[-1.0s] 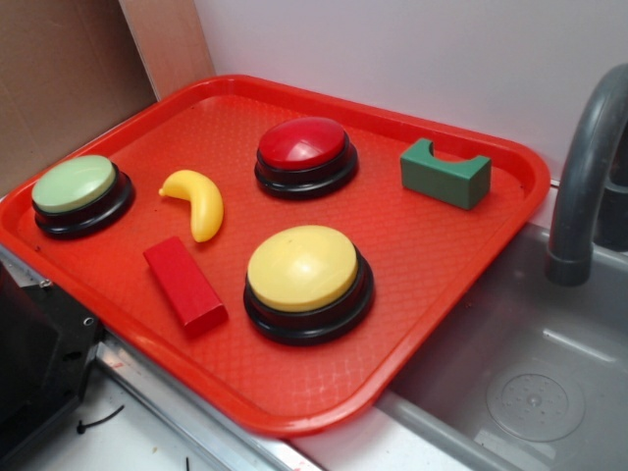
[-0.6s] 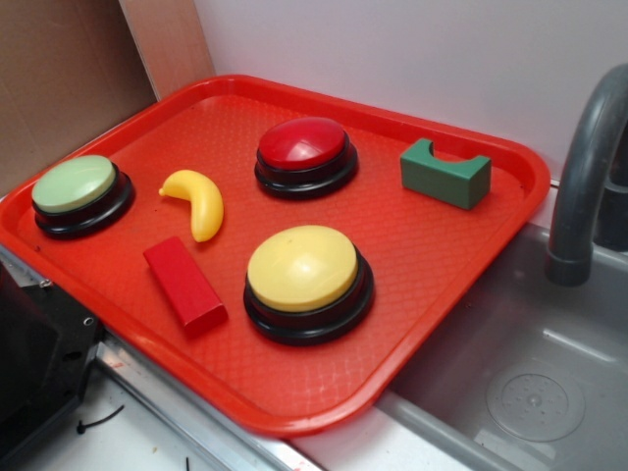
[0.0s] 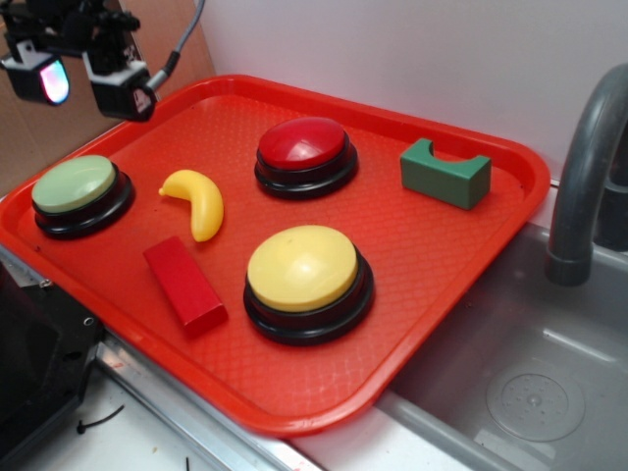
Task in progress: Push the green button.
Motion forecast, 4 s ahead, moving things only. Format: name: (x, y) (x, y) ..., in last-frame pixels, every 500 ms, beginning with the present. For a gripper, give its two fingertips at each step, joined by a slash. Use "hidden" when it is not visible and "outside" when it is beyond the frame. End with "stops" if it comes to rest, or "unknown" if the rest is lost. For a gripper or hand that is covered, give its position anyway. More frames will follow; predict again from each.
robot's right gripper: (59, 102)/(128, 114) (60, 154)/(125, 168) (70, 164)/(129, 176) (75, 166)/(133, 181) (56, 144)/(118, 158) (45, 115)/(108, 128) (41, 102)/(105, 114) (40, 84)/(105, 95) (39, 67)/(105, 76)

